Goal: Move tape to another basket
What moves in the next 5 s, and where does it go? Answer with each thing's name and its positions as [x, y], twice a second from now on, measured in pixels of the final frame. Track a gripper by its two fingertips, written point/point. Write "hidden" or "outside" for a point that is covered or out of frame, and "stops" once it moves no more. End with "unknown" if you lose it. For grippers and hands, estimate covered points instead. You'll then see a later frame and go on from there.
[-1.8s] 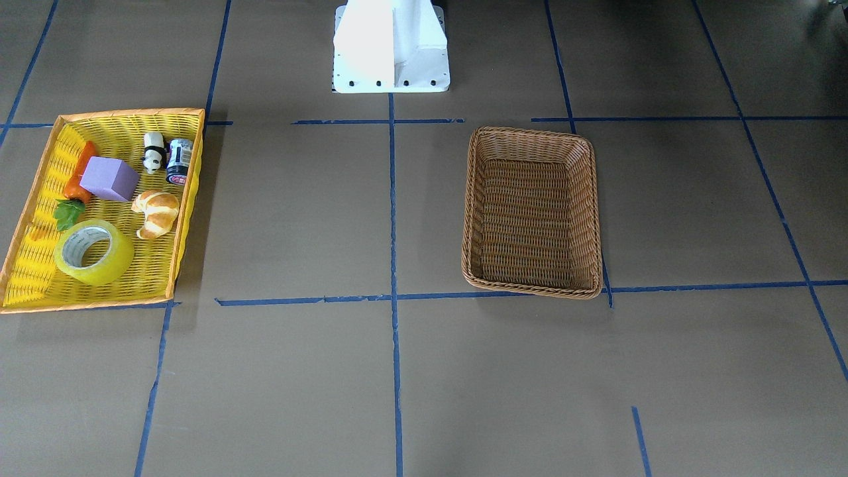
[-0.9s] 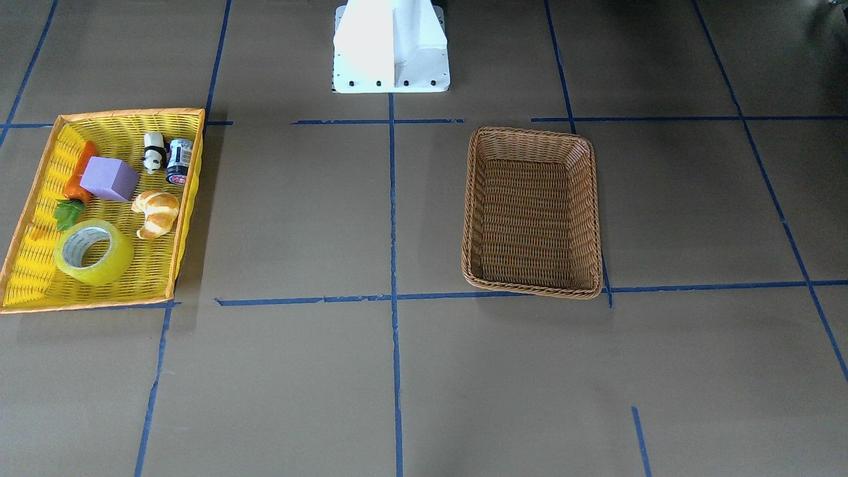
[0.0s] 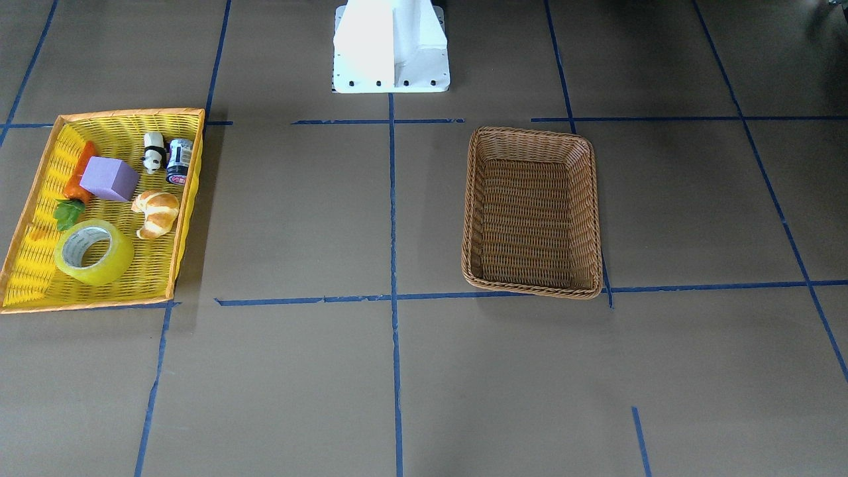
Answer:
yellow tape roll: [94, 252] [94, 252] [94, 252] [94, 252] [94, 252] [94, 252] [94, 252] [95, 249] [95, 247] [87, 245] [79, 243]
robot's right gripper: outside outside outside [58, 232]/[3, 239] [82, 238]/[28, 244] [90, 241]/[37, 246] [92, 245]/[40, 249] [95, 246]/[48, 251] [80, 250]/[68, 251] [70, 252]/[58, 253] [62, 248]/[51, 250]

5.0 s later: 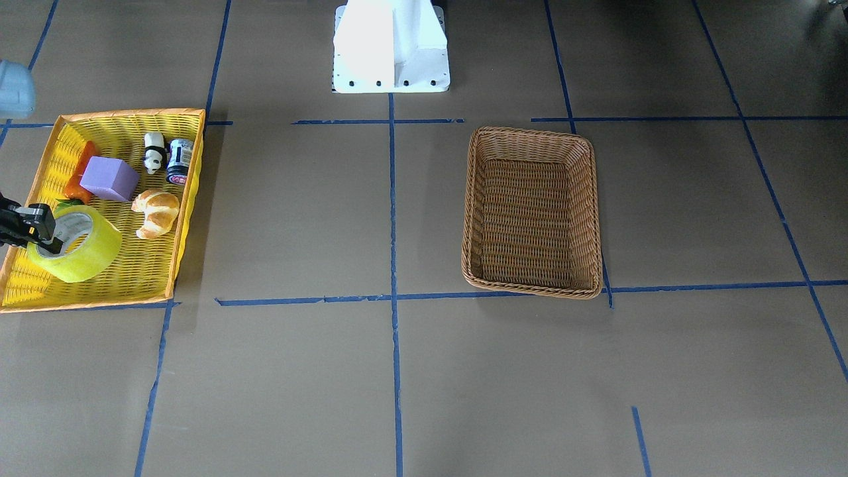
yellow tape roll: [76, 244] [129, 230] [183, 217] [221, 191] [254, 159] [287, 128] [303, 91] [319, 58] [340, 44] [361, 29] [376, 21]
robot's left gripper: outside outside [829, 145]/[791, 135] [718, 146]/[686, 139] [648, 132]/[627, 122] [611, 120]/[602, 104] [556, 90]/[560, 68] [502, 58]/[509, 27] [454, 35]/[461, 1] [418, 18]/outside [405, 13]/outside
robot's right gripper: [60, 248]/[48, 250] [103, 238]/[93, 240] [170, 221]/[162, 222] [218, 203]/[211, 205] [250, 175]/[244, 177] [285, 139]/[281, 143] [302, 103]/[300, 108] [324, 72]/[323, 79] [345, 50]/[344, 56] [362, 33]/[360, 40] [374, 26]/[372, 32]

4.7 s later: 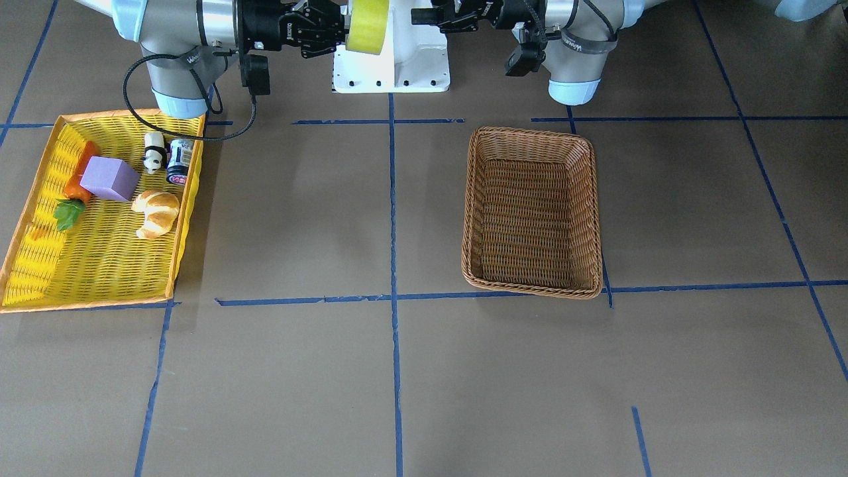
yellow tape roll: [368, 24] [381, 19] [394, 13] [396, 16] [397, 18] [397, 21] [397, 23] [400, 25] [403, 26] [414, 33] [426, 41]
robot's left gripper: [410, 15]/outside [403, 13]/outside [398, 11]/outside [395, 11]/outside [394, 10]/outside [391, 7]/outside [388, 6]/outside [387, 4]/outside [387, 2]/outside outside [396, 1]/outside
robot's right gripper: [367, 29]/[365, 36] [377, 24]/[375, 31] [393, 16]/[391, 23] [396, 18]/[394, 24] [396, 20]/[394, 26] [396, 23]/[394, 29] [396, 25]/[394, 31] [397, 24]/[395, 31] [395, 16]/[390, 39] [393, 12]/[387, 42] [390, 14]/[384, 43]

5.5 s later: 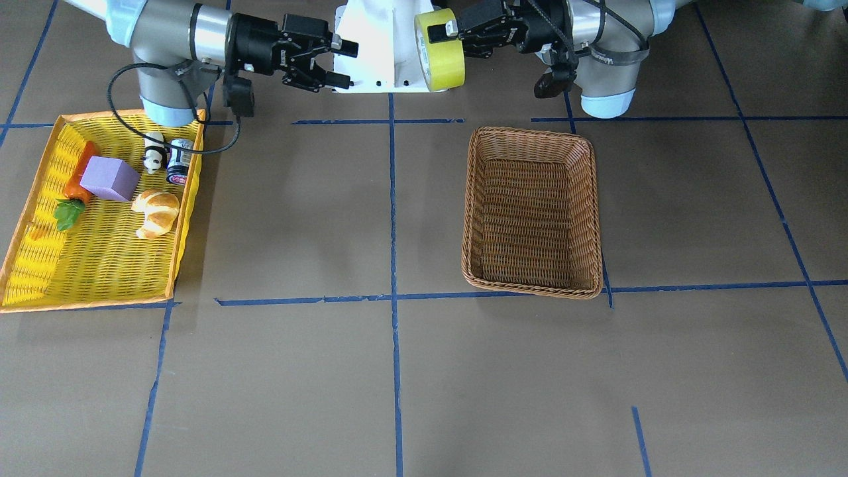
yellow tape roll: [440, 50] [473, 97] [500, 139] [515, 171] [530, 204] [534, 216] [534, 221] stops
robot's left gripper: [428, 44]/[429, 38] [460, 99]/[456, 94] [480, 136]/[473, 132] [503, 168]/[493, 166] [507, 202]/[497, 200] [524, 217]/[508, 214] [562, 205]/[516, 198] [628, 202]/[575, 190] [765, 208]/[709, 195] outside/[843, 189] outside
robot's right gripper: [354, 55]/[346, 85] [295, 137]/[271, 160] [230, 207]/[191, 222] [160, 237]/[110, 252] [74, 235]/[18, 252] outside outside outside outside outside outside

